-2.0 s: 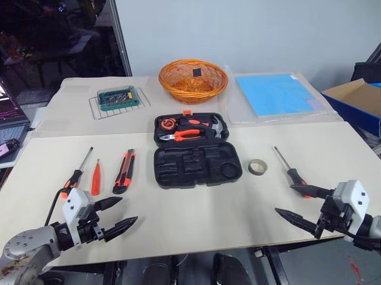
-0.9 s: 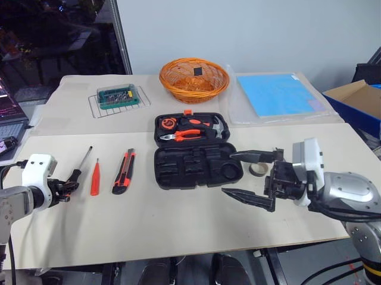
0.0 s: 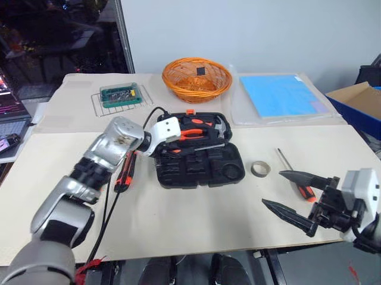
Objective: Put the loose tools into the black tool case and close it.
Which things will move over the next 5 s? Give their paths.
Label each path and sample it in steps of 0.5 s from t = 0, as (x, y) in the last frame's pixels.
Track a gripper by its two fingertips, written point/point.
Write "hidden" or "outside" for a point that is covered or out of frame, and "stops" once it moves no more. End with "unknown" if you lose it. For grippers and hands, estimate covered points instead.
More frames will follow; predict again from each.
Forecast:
black tool case: (199, 151) (201, 149) (199, 149) (198, 150) (199, 150) (199, 150) (197, 150) (186, 150) (192, 149) (187, 150) (185, 150)
black and orange screwdriver: (193, 149) (192, 148) (190, 149) (189, 151) (190, 151) (189, 150) (187, 150) (175, 151) (181, 151) (175, 152) (173, 153)
black and orange screwdriver: (297, 177) (300, 178) (299, 177) (297, 176) (298, 177) (297, 175) (289, 168) (244, 130) (210, 150) (199, 152) (189, 153)
small red tester screwdriver: hidden hidden hidden (101, 177) (103, 177) (101, 178) hidden (88, 181) hidden (88, 183) (86, 183)
orange and black utility knife: (126, 170) (129, 169) (128, 170) (127, 170) (129, 171) (128, 171) (128, 171) hidden (123, 173) (119, 174) (117, 175)
roll of tape: (260, 169) (263, 170) (262, 170) (261, 170) (262, 170) (261, 169) (259, 168) (249, 164) (256, 167) (250, 165) (248, 165)
left gripper: (179, 149)/(180, 156) (177, 144)/(178, 150) (182, 147)/(184, 151) (187, 150)/(189, 152) (192, 152)/(194, 155) (208, 157)/(210, 166) (202, 168)/(206, 197) (169, 166)/(178, 190) (152, 171)/(163, 195) (151, 171)/(161, 194) (148, 171)/(158, 193)
right gripper: (279, 172)/(261, 200) (281, 178)/(261, 207) (277, 174)/(257, 203) (272, 171)/(253, 199) (293, 168)/(269, 186) (313, 178)/(289, 188) (297, 173)/(286, 180) (257, 132)/(252, 141) (218, 147)/(217, 154) (208, 149)/(207, 156) (199, 150)/(198, 157)

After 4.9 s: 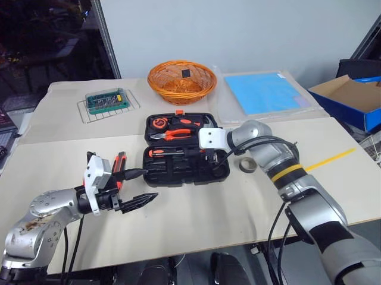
black tool case: (185, 150) (185, 151) (185, 153) (185, 154) (186, 154) (187, 154) (188, 154) (189, 154) (192, 154) stops
black and orange screwdriver: (173, 153) (173, 154) (174, 155) (174, 155) (175, 155) (176, 155) (177, 155) (179, 155) (182, 154) stops
black and orange screwdriver: (188, 153) (192, 156) (195, 159) (197, 161) (197, 162) (198, 162) (199, 162) (200, 162) (203, 163) stops
small red tester screwdriver: (86, 183) hidden hidden (87, 183) hidden (89, 182) (90, 180) (92, 176) (99, 175) hidden (99, 174)
orange and black utility knife: (117, 175) (118, 175) (118, 175) (118, 175) (119, 175) (118, 175) (119, 174) (120, 173) (123, 172) stops
roll of tape: (248, 165) (249, 166) (250, 166) (250, 166) hidden hidden hidden (254, 168) (257, 170) stops
left gripper: (148, 171)/(158, 194) (149, 170)/(159, 192) (150, 169)/(159, 191) (150, 168)/(159, 191) (148, 168)/(157, 190) (109, 156)/(128, 164) (92, 166)/(108, 169) (89, 177)/(96, 178) (157, 161)/(160, 168) (181, 154)/(183, 160) (116, 150)/(136, 150)
right gripper: (198, 149)/(198, 156) (201, 152)/(200, 159) (204, 154)/(203, 162) (206, 148)/(204, 154) (201, 156)/(199, 160) (208, 149)/(201, 165) (215, 151)/(207, 177) (220, 155)/(212, 187) (249, 161)/(235, 190) (260, 166)/(243, 194) (247, 159)/(231, 188)

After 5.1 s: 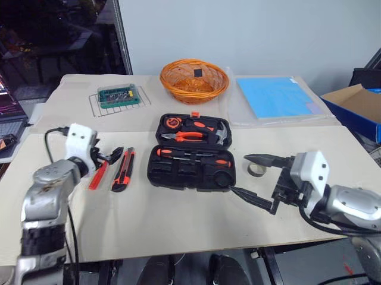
small red tester screwdriver: (99, 174) (99, 173) (121, 141) (183, 158) (171, 162) (171, 162) (172, 162) (174, 164) (174, 164) (175, 164) (178, 163)
orange and black utility knife: (124, 170) (124, 170) (125, 170) (123, 171) (124, 170) (124, 170) (123, 170) (127, 172) (125, 172) (126, 170) (168, 142)
left gripper: (99, 150)/(123, 148) (93, 175)/(104, 175) (117, 141)/(125, 144) (176, 154)/(177, 162) (170, 158)/(170, 166) (172, 154)/(173, 160) (176, 149)/(177, 153) (177, 161)/(179, 164) (124, 145)/(143, 149) (120, 176)/(132, 177) (157, 143)/(163, 157)
right gripper: (243, 157)/(228, 186) (239, 156)/(226, 185) (240, 159)/(227, 188) (260, 161)/(242, 190) (262, 163)/(243, 192) (261, 163)/(243, 192) (261, 163)/(243, 192) (256, 162)/(239, 192) (249, 160)/(234, 190) (243, 162)/(232, 192) (252, 166)/(237, 197)

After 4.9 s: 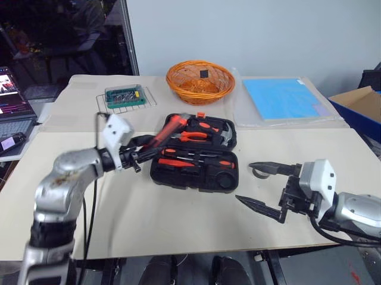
black tool case: (196, 153) (195, 153) (196, 154) (195, 156) (198, 158) (199, 160) (196, 160) (195, 161) stops
black and orange screwdriver: (186, 153) (185, 154) (186, 155) (185, 157) (187, 159) (188, 161) (185, 161) (184, 161) (181, 162) (183, 160) (182, 159)
black and orange screwdriver: (207, 162) (206, 162) (207, 163) (207, 165) (208, 167) (210, 168) (206, 168) (205, 169) (202, 169) (206, 168) (205, 167)
small red tester screwdriver: (178, 163) (177, 163) (177, 165) (177, 168) (180, 170) (181, 171) (178, 172) stops
orange and black utility knife: (164, 134) (182, 175) (184, 177) (184, 182) (186, 183) (188, 185) (185, 186) stops
left gripper: (154, 138)/(161, 151) (171, 166)/(168, 180) (176, 165)/(172, 180) (185, 155)/(182, 172) (189, 174)/(189, 181) (201, 179)/(202, 183) (204, 181)/(205, 185) (196, 183)/(197, 187) (188, 186)/(189, 189) (190, 165)/(196, 189) (190, 164)/(197, 188)
right gripper: (248, 164)/(235, 195) (265, 171)/(245, 202) (264, 171)/(245, 202) (262, 168)/(243, 198) (258, 167)/(242, 199) (267, 170)/(248, 198) (270, 171)/(251, 197) (271, 171)/(252, 198) (268, 170)/(250, 195) (261, 166)/(251, 179) (262, 167)/(254, 175)

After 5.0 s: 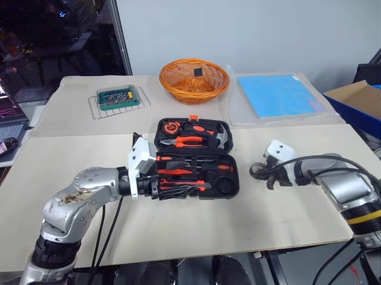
black tool case: (193, 159) (193, 159) (193, 160) (192, 160) (190, 160) (191, 162) (192, 145) (195, 158) (195, 173) (197, 167) (195, 150)
black and orange screwdriver: (205, 167) (205, 168) (205, 169) (203, 169) (202, 168) (203, 171) (203, 158) (207, 166) hidden hidden hidden
roll of tape: (258, 171) (243, 179) (228, 186) (224, 188) (223, 186) (225, 189) (226, 174) (226, 185) hidden hidden hidden
left gripper: (190, 164)/(197, 188) (183, 170)/(189, 194) (175, 176)/(180, 200) (166, 163)/(170, 181) (163, 146)/(165, 157) (160, 139)/(161, 146) (153, 124)/(155, 128) (152, 135)/(154, 141) (133, 170)/(135, 186) (157, 173)/(158, 197) (178, 160)/(184, 185)
right gripper: (262, 167)/(254, 175) (247, 173)/(241, 184) (232, 179)/(227, 192) (223, 169)/(220, 185) (221, 151)/(219, 161) (222, 142)/(221, 148) (226, 125)/(225, 129) (240, 143)/(238, 147) (251, 185)/(249, 188) (232, 185)/(230, 188) (230, 163)/(227, 166)

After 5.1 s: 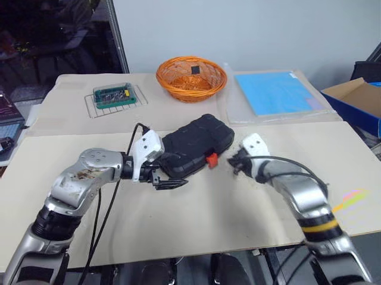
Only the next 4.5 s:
black tool case: (194, 147) (192, 147) (190, 147) (188, 147) (186, 147) (188, 147) (187, 146) (187, 146) (185, 149) (185, 150)
right gripper: (230, 158)/(227, 160) (222, 158)/(210, 164) (217, 157)/(202, 165) (213, 157)/(200, 165) (208, 157)/(198, 164) (210, 155)/(207, 159) (205, 154)/(203, 157) (201, 149)/(199, 152) (199, 152)/(198, 155) (201, 153)/(199, 156)

